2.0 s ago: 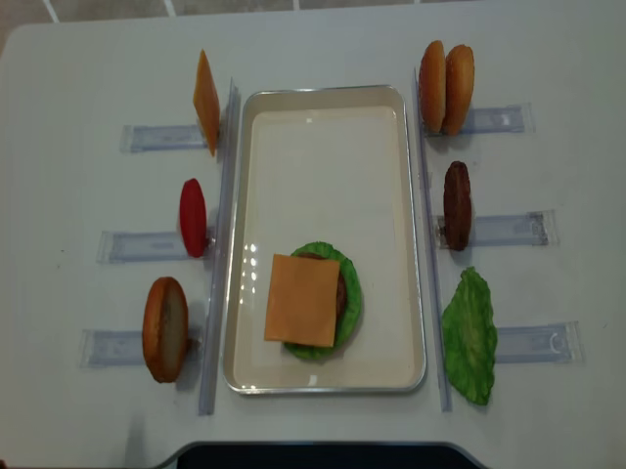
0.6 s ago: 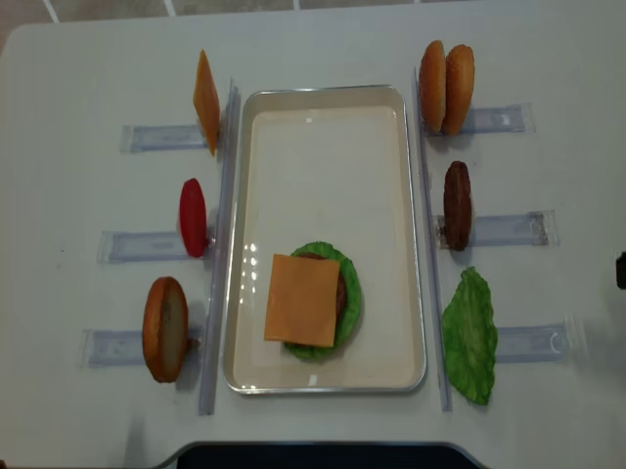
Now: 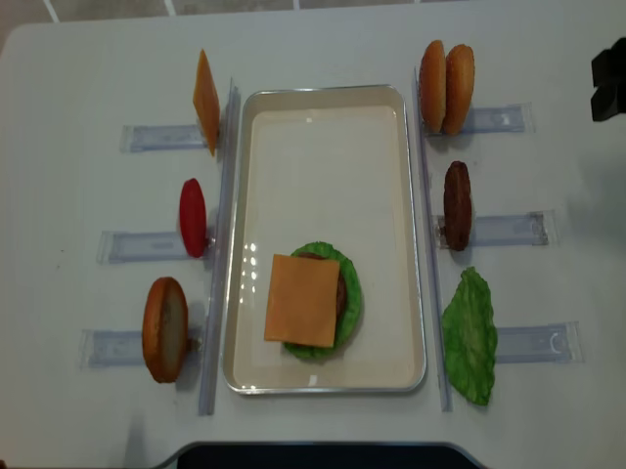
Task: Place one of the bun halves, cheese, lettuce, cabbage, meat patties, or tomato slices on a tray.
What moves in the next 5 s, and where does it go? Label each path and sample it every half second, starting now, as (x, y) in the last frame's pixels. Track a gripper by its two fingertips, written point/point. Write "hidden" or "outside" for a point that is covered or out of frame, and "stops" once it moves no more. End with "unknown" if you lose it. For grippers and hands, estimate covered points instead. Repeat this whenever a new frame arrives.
black robot gripper: (595, 120)/(624, 113) (565, 48)/(622, 52) (508, 47)/(564, 52) (452, 46)/(506, 53) (420, 53)/(472, 59) (415, 66)/(464, 71) (410, 80)/(457, 84) (410, 90)/(452, 92) (419, 94)/(449, 93) (424, 97)/(447, 95) (425, 97)/(448, 95)

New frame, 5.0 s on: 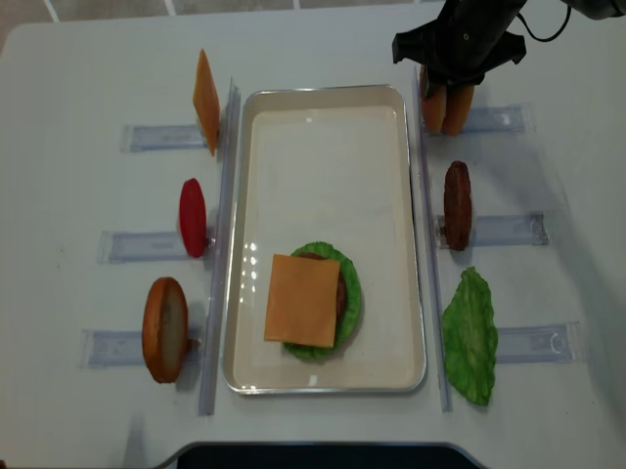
sesame top bun half: (433, 85) (438, 75) (447, 58) (437, 73) (409, 171) (360, 231) (317, 255) (293, 274) (294, 277) (295, 276) (299, 280)
black robot gripper: (425, 97)/(448, 95) (430, 83)/(453, 82) (438, 65)/(465, 64) (428, 81)/(458, 80) (404, 183)/(435, 183) (356, 252)/(381, 252) (314, 278)/(335, 279) (290, 291)/(311, 295) (292, 292)/(313, 296) (294, 291)/(314, 295) (299, 295)/(318, 298)

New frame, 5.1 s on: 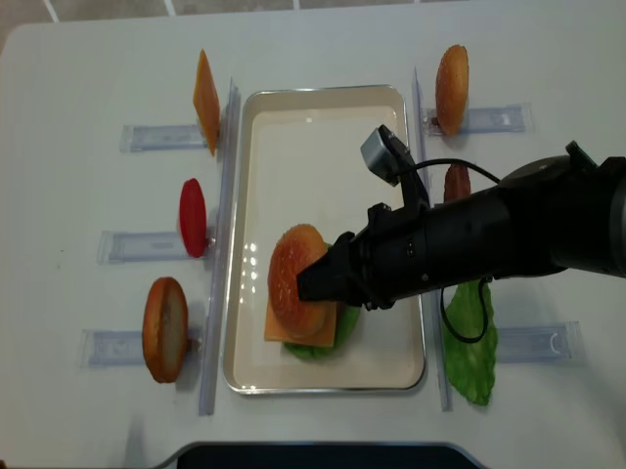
sesame top bun half: (299, 280) (297, 289) (298, 291) (298, 294) (304, 292) (311, 291) stops
black robot gripper: (299, 295)/(319, 299) (297, 303)/(317, 307) (297, 305)/(317, 309) (297, 306)/(317, 310) (299, 306)/(321, 311) (312, 303)/(341, 312) (334, 291)/(369, 304) (394, 252)/(432, 270) (510, 229)/(545, 246) outside outside

